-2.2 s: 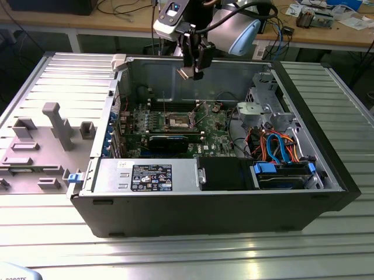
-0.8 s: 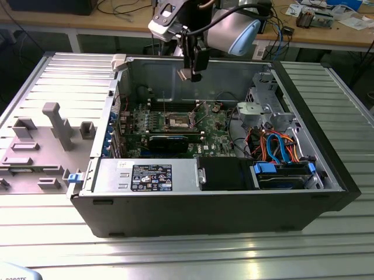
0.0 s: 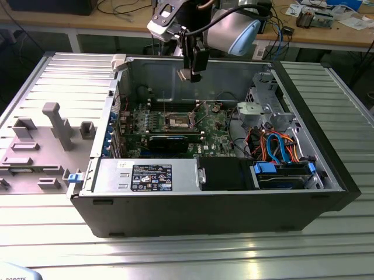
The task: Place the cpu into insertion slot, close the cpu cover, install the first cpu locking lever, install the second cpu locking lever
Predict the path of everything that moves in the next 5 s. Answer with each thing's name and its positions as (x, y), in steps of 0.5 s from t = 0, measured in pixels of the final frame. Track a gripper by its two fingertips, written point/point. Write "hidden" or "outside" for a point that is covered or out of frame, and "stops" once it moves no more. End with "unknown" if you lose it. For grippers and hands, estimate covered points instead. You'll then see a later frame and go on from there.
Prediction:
square silver CPU: (189, 74) (190, 75) (190, 75) (190, 75) (191, 77) (191, 80) (190, 83) (190, 85) stops
gripper: (194, 82)/(188, 71) (194, 82)/(189, 71) (193, 83)/(189, 72) (193, 83)/(190, 72) (192, 84)/(191, 73) (191, 87)/(191, 76) (191, 91)/(190, 80) (191, 92)/(190, 81) stops

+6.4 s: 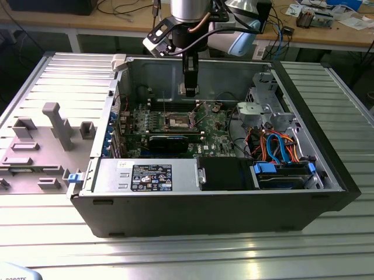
square silver CPU: (189, 89) (189, 90) (189, 91) (189, 93) (189, 94) (189, 94) (189, 94) (189, 94) (188, 96) (186, 99) (183, 103)
gripper: (190, 96)/(190, 85) (190, 96)/(190, 85) (190, 98)/(189, 87) (189, 101)/(189, 90) (189, 102)/(189, 91) (189, 102)/(189, 91) (189, 102)/(189, 91) (189, 102)/(189, 91) (189, 103)/(188, 92) (186, 106)/(185, 95) (185, 109)/(183, 98)

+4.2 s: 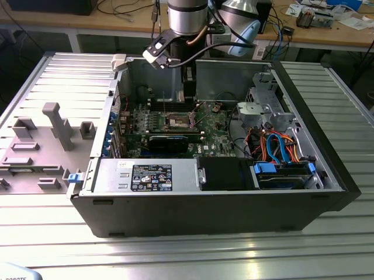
square silver CPU: (188, 96) (185, 100) (183, 103) (182, 104) (181, 105) (181, 106) (180, 108) (180, 110) (180, 111) (180, 114) (179, 116)
gripper: (188, 104)/(187, 93) (185, 107)/(184, 96) (184, 110)/(183, 99) (182, 113)/(181, 102) (182, 113)/(181, 102) (182, 113)/(181, 102) (182, 113)/(181, 102) (182, 115)/(181, 105) (182, 118)/(181, 108) (182, 122)/(181, 111) (181, 124)/(181, 113)

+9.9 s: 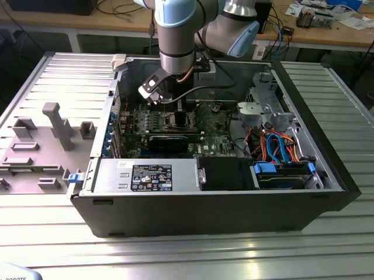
gripper: (180, 128)/(180, 115) (180, 127)/(180, 114) (180, 125)/(179, 113) (180, 123)/(179, 111) (180, 122)/(179, 113) (180, 119)/(180, 116) stops

